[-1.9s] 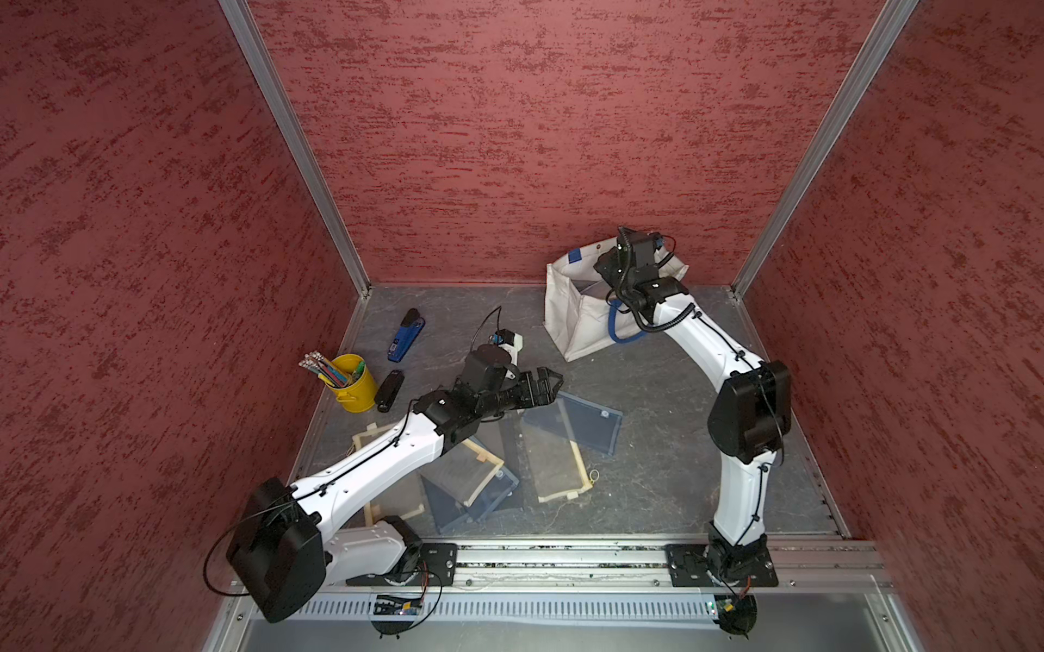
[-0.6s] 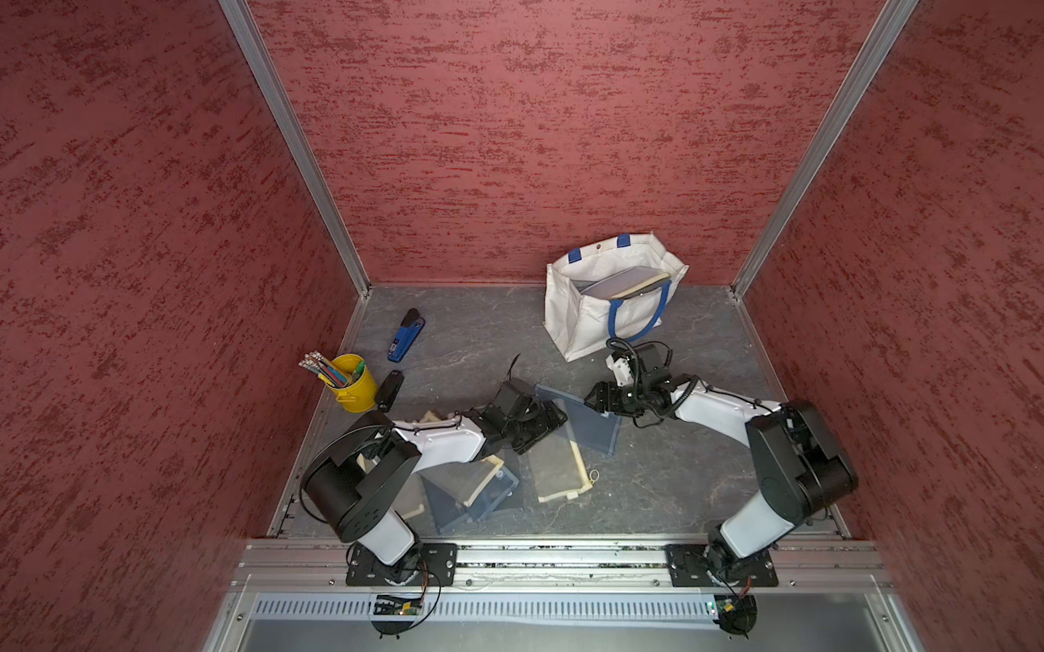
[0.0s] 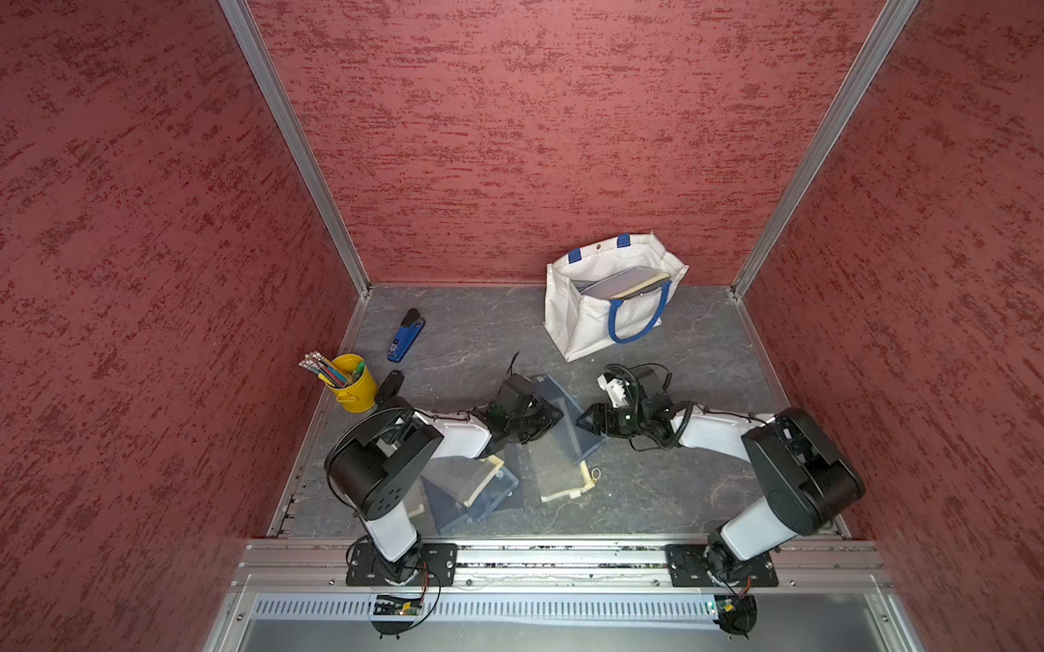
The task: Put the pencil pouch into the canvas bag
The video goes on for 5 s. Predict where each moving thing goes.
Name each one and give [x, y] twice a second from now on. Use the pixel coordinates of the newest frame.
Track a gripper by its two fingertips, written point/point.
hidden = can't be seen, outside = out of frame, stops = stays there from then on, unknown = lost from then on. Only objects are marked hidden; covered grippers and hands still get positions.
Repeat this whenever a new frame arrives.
blue mesh pouch: [563, 417] [558, 399] [558, 383] [563, 375] [561, 370] [553, 370] [571, 330] [608, 264] [623, 258] [615, 280] [615, 286]
robot's left gripper: [555, 420]/[563, 414] [553, 389]/[554, 389] [546, 371]/[546, 371] [554, 369]/[554, 369] [550, 364]/[551, 365] [543, 368]/[543, 368] [533, 366]/[542, 367] [527, 376]/[550, 378] [537, 383]/[563, 388] [535, 381]/[563, 384] [527, 382]/[557, 382]
robot's right gripper: [576, 424]/[592, 426] [573, 388]/[590, 388] [566, 360]/[577, 359] [565, 362]/[570, 361] [566, 362]/[570, 361] [565, 357]/[567, 356] [575, 334]/[575, 334] [629, 231]/[629, 231] [640, 244]/[641, 244] [624, 266]/[630, 275] [630, 250]/[652, 268]

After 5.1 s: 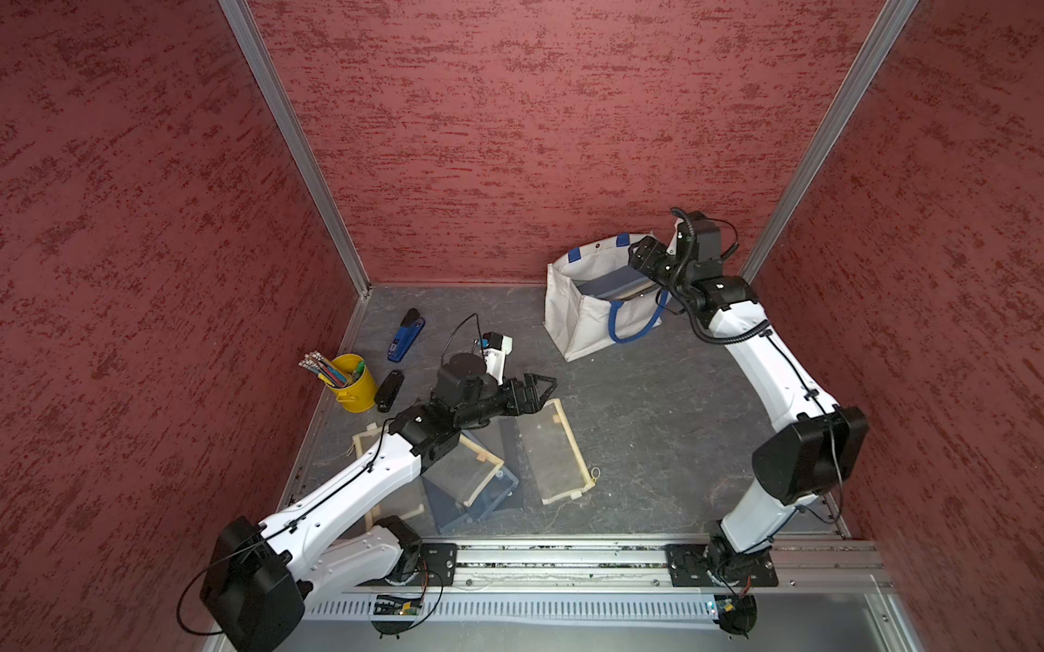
cream-edged mesh pouch: [553, 452] [553, 452] [553, 452] [561, 446] [564, 441] [575, 398] [605, 296] [623, 258] [621, 261] [616, 269] [614, 272]
robot's left gripper: [525, 385]/[556, 383] [526, 435]/[556, 424] [523, 454]/[547, 442] [539, 446]/[556, 435] [546, 439]/[555, 433] [535, 423]/[552, 415] [527, 401]/[547, 396] [528, 402]/[549, 399] [527, 403]/[550, 400] [524, 402]/[546, 399] [518, 404]/[540, 400]
robot's right gripper: [631, 248]/[656, 264] [596, 393]/[620, 397] [571, 423]/[590, 429] [564, 430]/[576, 436] [568, 428]/[572, 430] [570, 410]/[571, 410] [607, 269]/[607, 269] [644, 254]/[644, 255] [638, 263]/[638, 264] [629, 259]/[638, 277] [623, 220]/[639, 234]

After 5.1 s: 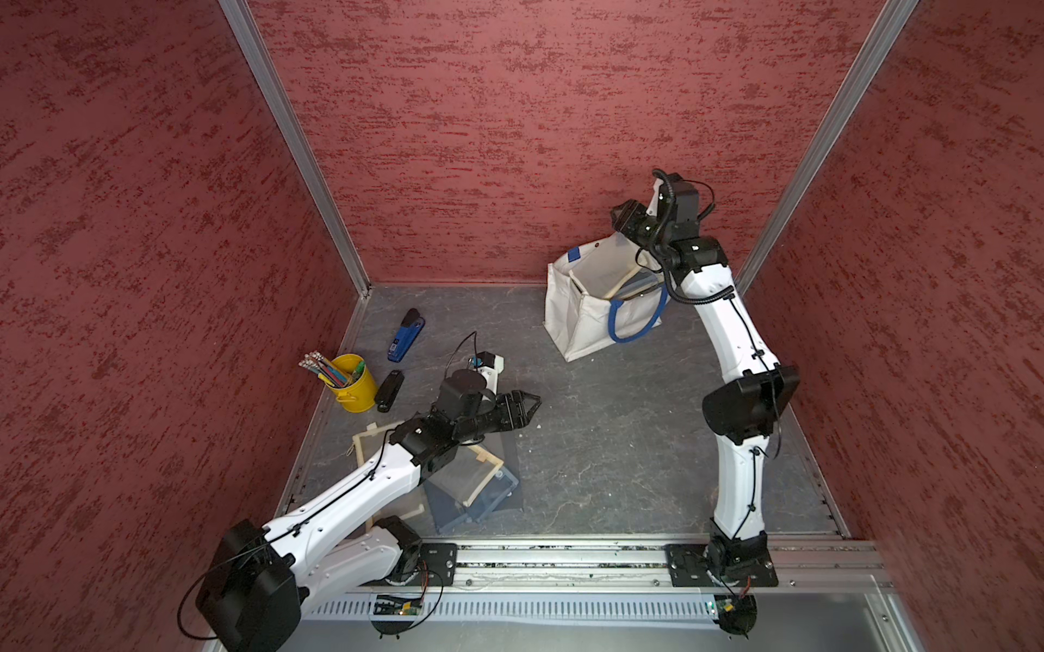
cream-edged mesh pouch: [454, 460] [454, 460] [454, 460] [454, 460] [484, 448] [529, 430] [536, 428] [534, 425] [533, 423] [528, 426] [522, 432]
blue mesh pouch: [452, 481] [452, 481] [452, 481] [452, 481] [485, 465] [538, 443] [544, 444] [542, 445] [541, 446] [537, 448] [533, 452]
blue mesh pouch: [468, 471] [468, 471] [468, 471] [468, 471] [500, 455] [548, 432] [556, 433] [555, 434] stops
cream-edged mesh pouch: [480, 453] [480, 453] [480, 453] [480, 453] [505, 440] [549, 421] [560, 421] [566, 421] stops
gray mesh pouch: [496, 461] [496, 461] [496, 461] [496, 461] [520, 448] [560, 427] [572, 428] [578, 429] [585, 430] stops
robot's left gripper: [518, 405]/[540, 401] [515, 401]/[538, 396] [516, 389]/[541, 382] [447, 457]/[474, 438] [488, 465]/[515, 447] [549, 448]/[576, 439] [489, 454]/[508, 437] [504, 446]/[520, 430] [517, 424]/[527, 416] [499, 439]/[521, 423] [494, 459]/[513, 444]
robot's right gripper: [615, 210]/[632, 222] [588, 259]/[604, 265] [605, 267]/[621, 275] [584, 257]/[610, 257] [583, 373]/[607, 369] [579, 400]/[602, 400] [539, 392]/[559, 390] [540, 412]/[555, 410] [539, 422]/[553, 421] [538, 423]/[551, 422] [533, 426]/[545, 425]

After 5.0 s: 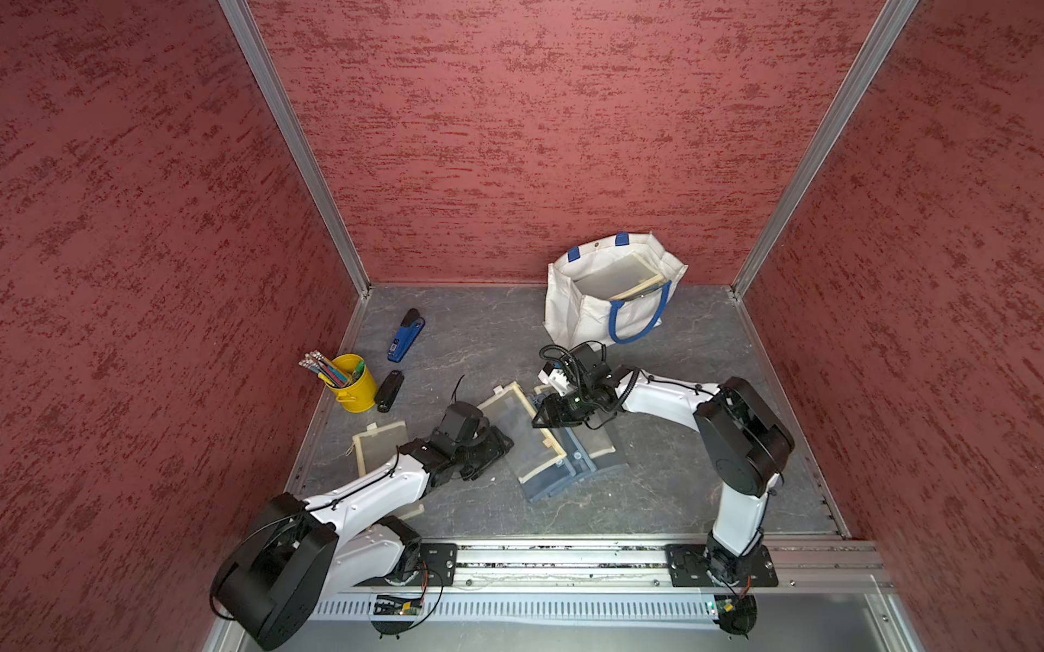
cream-edged mesh pouch: [522, 432] [515, 433] [510, 434] [510, 408] [517, 384] [527, 373] [564, 288] [608, 250] [614, 262] [607, 271] [608, 278]
robot's left gripper: [494, 459]/[513, 444] [500, 453]/[512, 441] [504, 447]/[511, 441] [504, 417]/[504, 417] [513, 387]/[513, 387] [521, 382]/[521, 382] [506, 379]/[537, 373] [512, 388]/[545, 385] [511, 388]/[545, 385] [505, 390]/[539, 387] [500, 395]/[534, 391]
robot's right gripper: [533, 426]/[545, 425] [525, 431]/[537, 429] [522, 435]/[533, 433] [514, 411]/[532, 409] [521, 355]/[538, 359] [527, 365]/[531, 367] [567, 281]/[567, 281] [637, 236]/[638, 236] [635, 257]/[635, 257] [615, 267]/[615, 267] [622, 271]/[623, 272]

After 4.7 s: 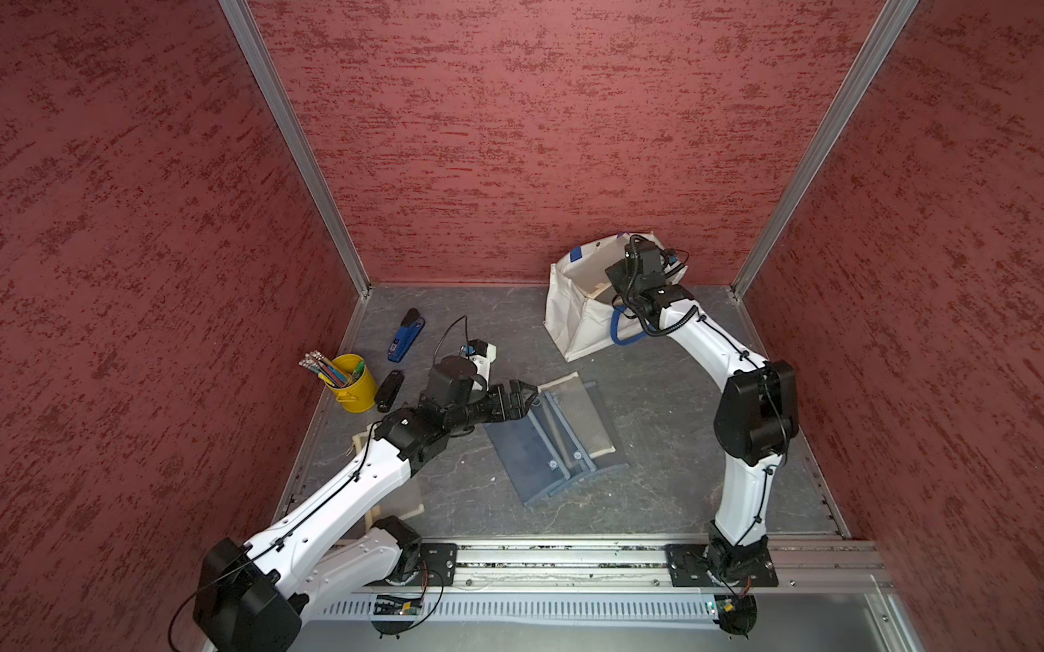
blue mesh pouch: [528, 453] [528, 453] [528, 453] [528, 453] [528, 453] [531, 449] [545, 390] [559, 319] [578, 307] [596, 295] [610, 285]
robot's left gripper: [502, 394]/[536, 391] [498, 395]/[532, 392] [493, 403]/[526, 396] [509, 431]/[536, 418] [497, 455]/[518, 438] [503, 455]/[514, 444] [509, 447]/[517, 439] [503, 406]/[531, 393] [528, 394]/[565, 394] [518, 387]/[556, 386] [509, 385]/[546, 382]
robot's right gripper: [620, 271]/[620, 271] [620, 263]/[626, 273] [610, 251]/[629, 268] [578, 366]/[604, 370] [542, 407]/[561, 408] [531, 433]/[547, 433] [531, 429]/[532, 429] [560, 312]/[560, 312] [635, 237]/[635, 237] [620, 261]/[620, 261] [612, 256]/[622, 272]

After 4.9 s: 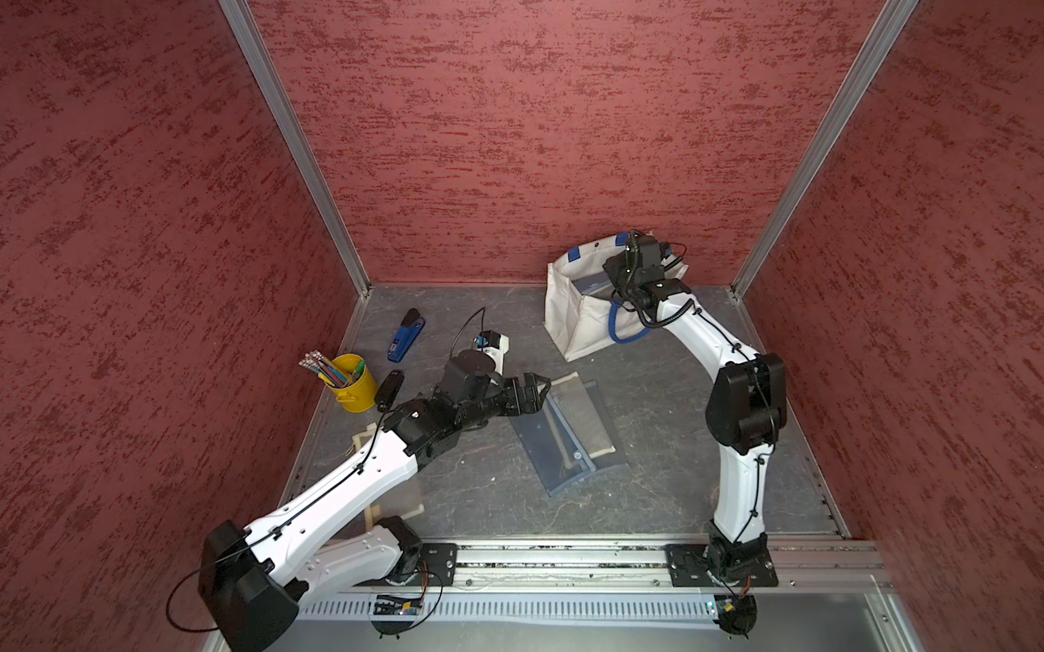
blue mesh pouch: [551, 442] [551, 442] [551, 442] [551, 442] [552, 400] [553, 359] [557, 322] [579, 303] [600, 284] [613, 273] [612, 273]
robot's left gripper: [512, 385]/[549, 383] [505, 382]/[542, 378] [505, 425]/[535, 409] [512, 446]/[537, 428] [532, 434]/[549, 421] [523, 431]/[543, 418] [506, 397]/[538, 384] [526, 380]/[563, 378] [521, 381]/[558, 379] stops
robot's right gripper: [612, 258]/[621, 273] [624, 243]/[644, 262] [585, 354]/[608, 356] [554, 416]/[573, 417] [553, 427]/[565, 429] [555, 409]/[556, 409] [585, 281]/[585, 282] [627, 244]/[627, 244] [633, 266]/[633, 266] [627, 267]/[634, 279] [626, 244]/[646, 260]

